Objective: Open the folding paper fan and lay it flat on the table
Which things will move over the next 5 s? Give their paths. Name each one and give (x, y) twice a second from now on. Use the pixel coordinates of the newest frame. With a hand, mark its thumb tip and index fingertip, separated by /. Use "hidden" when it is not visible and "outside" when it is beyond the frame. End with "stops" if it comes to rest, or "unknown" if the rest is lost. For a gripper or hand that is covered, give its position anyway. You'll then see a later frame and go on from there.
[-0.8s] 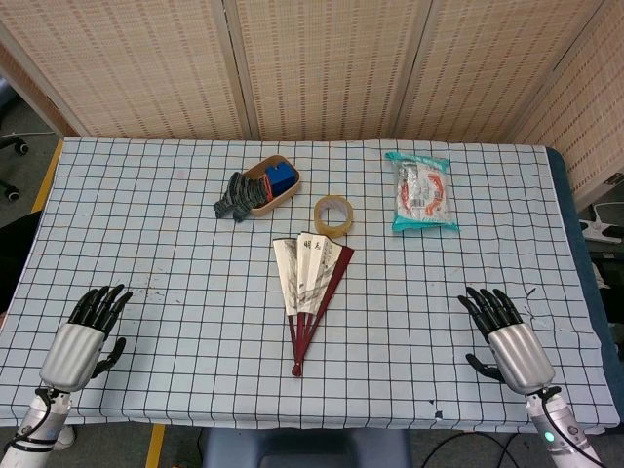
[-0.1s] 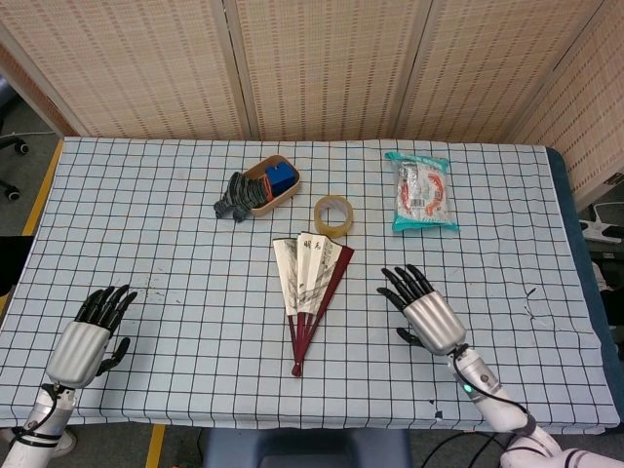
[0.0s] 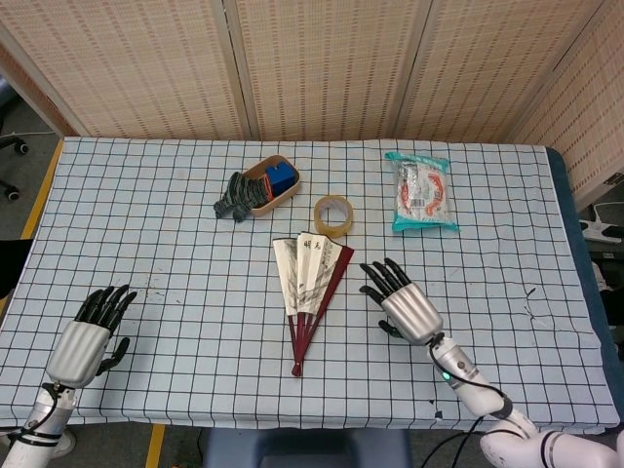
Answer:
folding paper fan: (309, 287) (309, 287) (308, 287) (300, 289) (272, 290) (248, 286) (236, 286) (230, 287) (234, 276) (249, 255) (264, 243)
left robot hand: (128, 338)/(136, 292) (126, 337)/(134, 290) (126, 335)/(134, 289) (127, 334)/(134, 288) (140, 337)/(149, 319) (181, 351)/(174, 307) (207, 327)/(204, 293) (215, 313)/(212, 291) (201, 313)/(202, 290) (183, 300)/(184, 282) (174, 291)/(172, 278)
right robot hand: (380, 323)/(361, 289) (345, 312)/(328, 285) (329, 305)/(317, 286) (314, 298)/(306, 287) (289, 286)/(282, 279) (265, 277)/(257, 272) (253, 275)/(245, 271) (249, 276)/(240, 272) (266, 267)/(257, 263) (304, 255)/(294, 250) (340, 252)/(330, 244)

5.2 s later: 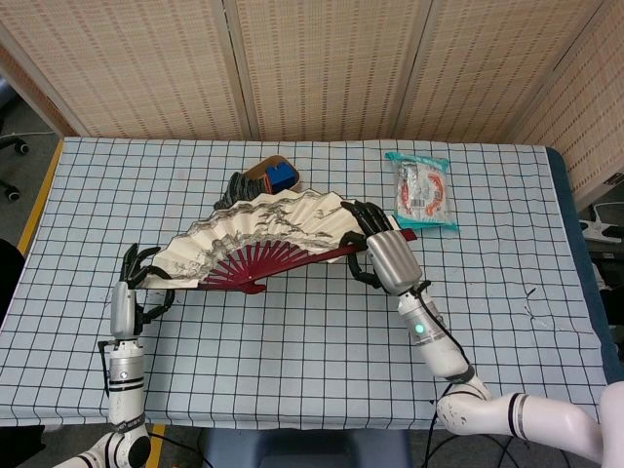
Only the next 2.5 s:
folding paper fan: (268, 242) (274, 257) (281, 276) (288, 301) (281, 308) (241, 306)
left robot hand: (173, 291)/(171, 278) (174, 293)/(173, 282) (187, 320)/(190, 294) (200, 341)/(196, 294) (182, 345)/(189, 298) (133, 339)/(139, 292)
right robot hand: (351, 254)/(341, 245) (372, 272)/(363, 261) (383, 301)/(371, 292) (386, 327)/(369, 282) (412, 347)/(387, 293) (440, 336)/(420, 278)

